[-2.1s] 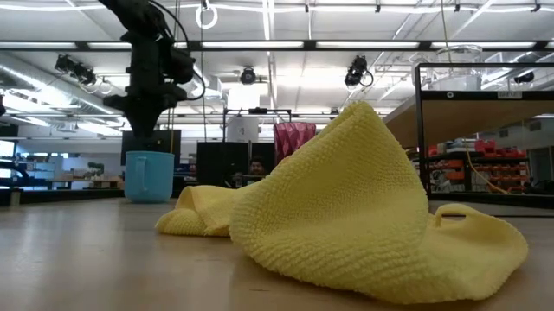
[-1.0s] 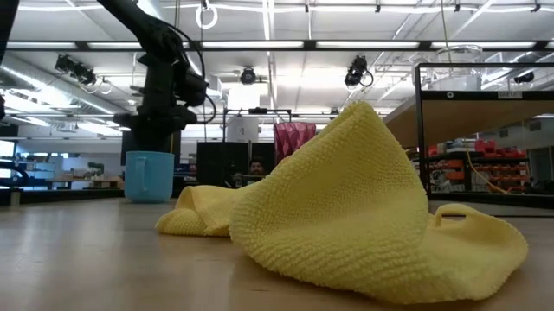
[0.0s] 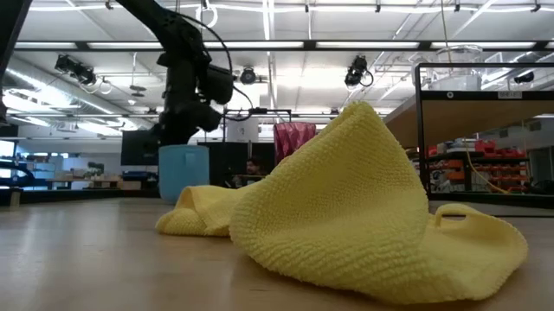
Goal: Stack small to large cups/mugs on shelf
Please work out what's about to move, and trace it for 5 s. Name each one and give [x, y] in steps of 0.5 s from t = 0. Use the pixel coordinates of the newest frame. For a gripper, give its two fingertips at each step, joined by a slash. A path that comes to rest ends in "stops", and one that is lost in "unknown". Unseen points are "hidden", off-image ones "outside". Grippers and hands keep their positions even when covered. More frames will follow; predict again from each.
blue mug: [183, 175] [180, 165] [177, 155] [182, 155] [196, 166] [202, 169] [202, 169] [202, 169] [204, 170] [206, 170] [211, 170]
robot's left gripper: [177, 167]/[178, 167] [227, 126]/[227, 126] [217, 109]/[217, 109] [209, 150]/[209, 150] [222, 152]/[220, 152] [229, 143]/[223, 143] [221, 82]/[225, 77] [126, 50]/[131, 43] [93, 100]/[105, 92] [140, 151]/[152, 147] [169, 160]/[177, 158]
robot's right gripper: outside outside outside outside outside outside outside outside outside [339, 22]/[337, 28] [328, 47]/[327, 52]

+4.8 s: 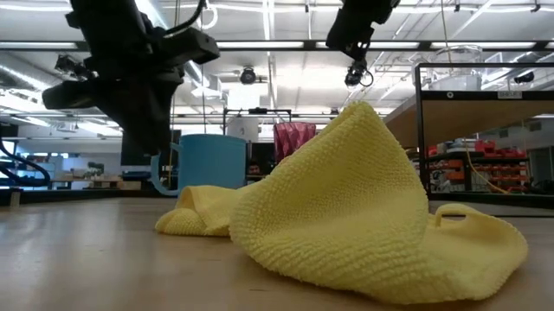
blue mug: [207, 170] [217, 171] [228, 171] [236, 172] [236, 172] [236, 172] [236, 172] [236, 172] [249, 163] [255, 163] [256, 166]
robot's left gripper: [159, 155]/[168, 151] [187, 161]/[194, 159] [212, 152]/[219, 149] [216, 109]/[219, 108] [146, 115]/[148, 115] [163, 148]/[166, 148] [194, 148]/[196, 148] [217, 142]/[219, 141] [226, 157]/[228, 156] [233, 153]/[236, 152] [238, 148]/[240, 146]
robot's right gripper: [330, 42]/[329, 48] [325, 53]/[325, 58] [323, 60]/[323, 64] [294, 34]/[295, 39] [293, 76]/[295, 81] [288, 121]/[292, 125] [276, 124]/[284, 131] [275, 135]/[285, 143] [273, 133]/[283, 142] stops

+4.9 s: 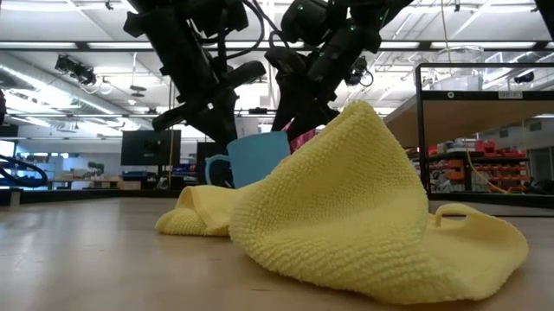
robot's left gripper: [236, 150]/[238, 149] [237, 147]/[240, 146] [236, 148]/[240, 146] [235, 148]/[239, 147] [234, 137]/[239, 135] [203, 101]/[207, 99] [151, 106]/[156, 105] [148, 111]/[152, 110] [151, 126]/[155, 126] [150, 131]/[155, 130] [169, 176]/[174, 174]
robot's right gripper: [274, 133]/[284, 141] [277, 131]/[287, 140] [278, 132]/[288, 140] [279, 132]/[288, 141] [273, 123]/[282, 133] [283, 131]/[293, 139] [277, 127]/[286, 135] [290, 133]/[299, 140] [299, 135]/[309, 141] [286, 133]/[297, 139] [294, 130]/[304, 136]

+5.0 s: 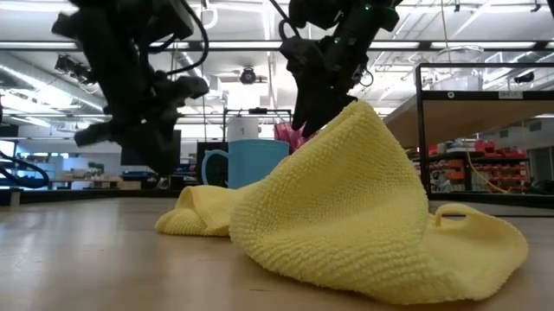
blue mug: [255, 171] [260, 172] [269, 172] [275, 172] [288, 172] [300, 172] [302, 172] stops
robot's left gripper: [169, 176]/[174, 174] [204, 169]/[208, 167] [225, 156]/[228, 153] [227, 151]/[229, 149] [233, 167]/[235, 165] [249, 171]/[251, 169] [250, 170]/[252, 168] [253, 168]/[255, 165] stops
robot's right gripper: [294, 130]/[304, 136] [295, 127]/[304, 133] [304, 134]/[314, 139] [307, 137]/[316, 142] [306, 137]/[316, 141] [322, 143]/[331, 147] [322, 147]/[331, 150] [320, 146]/[329, 150] [323, 150]/[330, 152] stops

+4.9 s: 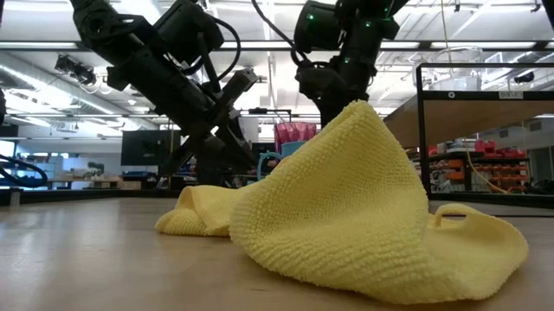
blue mug: [306, 172] [307, 172] [309, 172] [309, 172] [310, 171] [313, 157] [321, 122] [329, 87] [348, 72] [395, 78] [422, 87]
robot's left gripper: [254, 166]/[257, 163] [256, 165]/[258, 161] [259, 161]/[261, 158] [259, 161]/[261, 158] [259, 161]/[261, 159] [262, 155]/[264, 153] [248, 123]/[249, 122] [241, 122]/[242, 122] stops
robot's right gripper: [324, 151]/[330, 153] [323, 152]/[328, 154] [323, 164]/[329, 165] [318, 153]/[323, 154] [322, 154]/[327, 155] [325, 155]/[325, 155] [317, 122]/[317, 122] [339, 72]/[339, 72] [357, 54]/[357, 54] [422, 64]/[422, 64] [439, 81]/[439, 81]

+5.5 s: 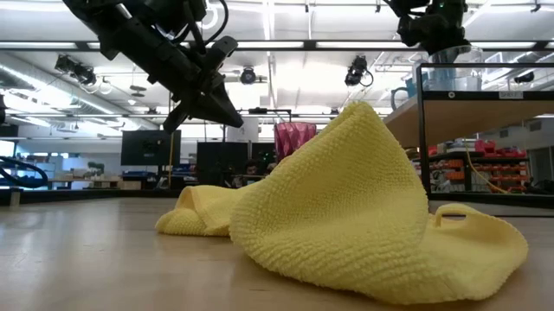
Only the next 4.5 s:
robot's left gripper: [241, 125]/[242, 123] [242, 124]/[242, 124] [242, 124]/[242, 124] [242, 124]/[242, 124] [241, 125]/[243, 122] [260, 94]/[261, 93] [254, 86]/[255, 85] [276, 111]/[277, 110] [279, 122]/[281, 121] [276, 131]/[280, 129]
robot's right gripper: [436, 81]/[436, 81] [430, 83]/[430, 83] [427, 85]/[428, 86] [427, 86]/[430, 87] [424, 66]/[428, 68] [436, 4]/[440, 7] outside outside outside outside

